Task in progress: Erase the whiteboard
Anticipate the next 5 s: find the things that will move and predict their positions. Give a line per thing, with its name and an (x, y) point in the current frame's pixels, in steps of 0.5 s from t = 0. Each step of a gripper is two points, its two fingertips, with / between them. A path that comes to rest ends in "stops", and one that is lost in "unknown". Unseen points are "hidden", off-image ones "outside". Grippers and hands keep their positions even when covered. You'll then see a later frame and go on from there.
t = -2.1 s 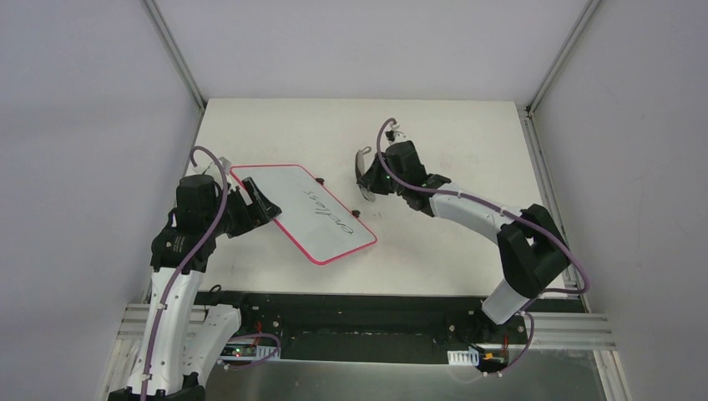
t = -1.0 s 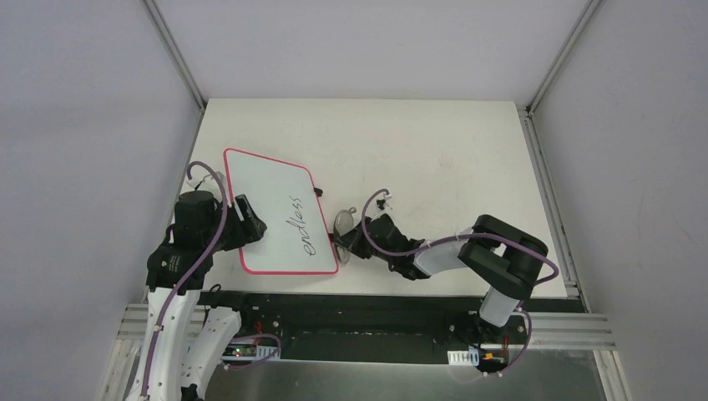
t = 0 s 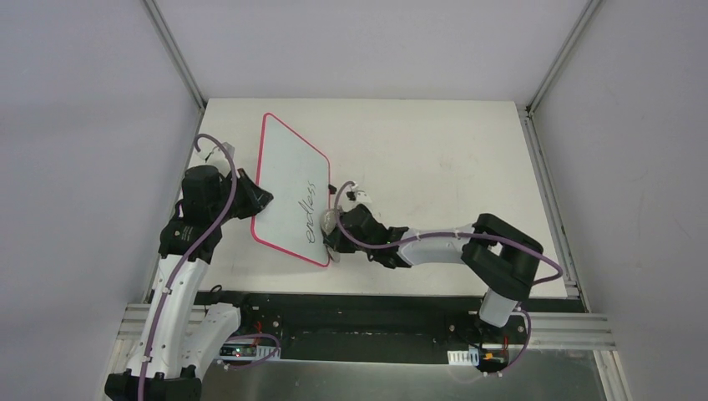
grey sponge pad: (331, 234) (292, 213) (316, 223) (306, 218) (325, 228) (307, 214) (308, 200) (298, 193) (323, 200) (305, 185) (305, 178)
robot's right gripper: (326, 241)/(326, 241) (286, 222)/(287, 222) (310, 231)/(310, 231) (298, 225)/(298, 225) (318, 234)/(318, 234) (293, 217)/(293, 217) (307, 209)/(307, 209) (283, 197)/(284, 197) (318, 205)/(319, 205) (288, 185)/(288, 185) (317, 191)/(317, 191)

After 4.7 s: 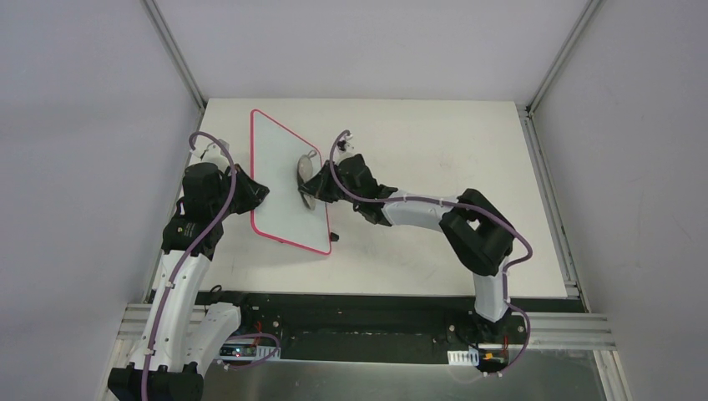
grey sponge pad: (308, 183) (304, 174) (303, 167) (311, 167) (310, 167) (292, 167) (289, 173) (310, 187) (298, 202) (306, 217) (301, 214)
robot's right gripper: (302, 187)/(302, 187) (303, 181)/(304, 181) (304, 174)/(304, 174) (297, 168)/(297, 168) (301, 170)/(301, 170) (300, 173)/(300, 173) (289, 180)/(290, 180) (304, 192)/(305, 192) (286, 212)/(286, 212) (309, 228)/(309, 228) (288, 219)/(289, 219)

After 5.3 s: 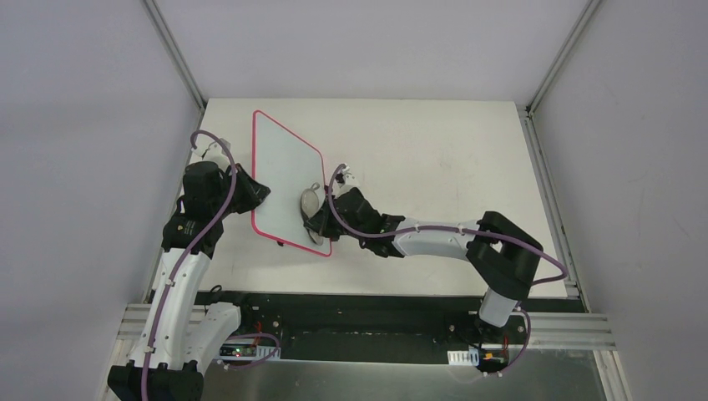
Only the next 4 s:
grey sponge pad: (312, 216) (297, 203) (312, 211) (290, 202) (377, 213) (399, 220) stops
robot's left gripper: (270, 193)/(270, 192) (269, 193)/(269, 193) (269, 193)/(270, 193) (269, 194)/(269, 194) (259, 210)/(269, 207) (234, 223)/(267, 215) (220, 212)/(256, 205) (255, 195)/(284, 200) (271, 170)/(296, 193)
robot's right gripper: (306, 224)/(306, 224) (282, 208)/(283, 208) (310, 220)/(310, 220) (281, 209)/(281, 209) (372, 218)/(372, 218) (398, 221)/(398, 221) (399, 217)/(400, 217) (384, 213)/(410, 214) (417, 156)/(450, 162)

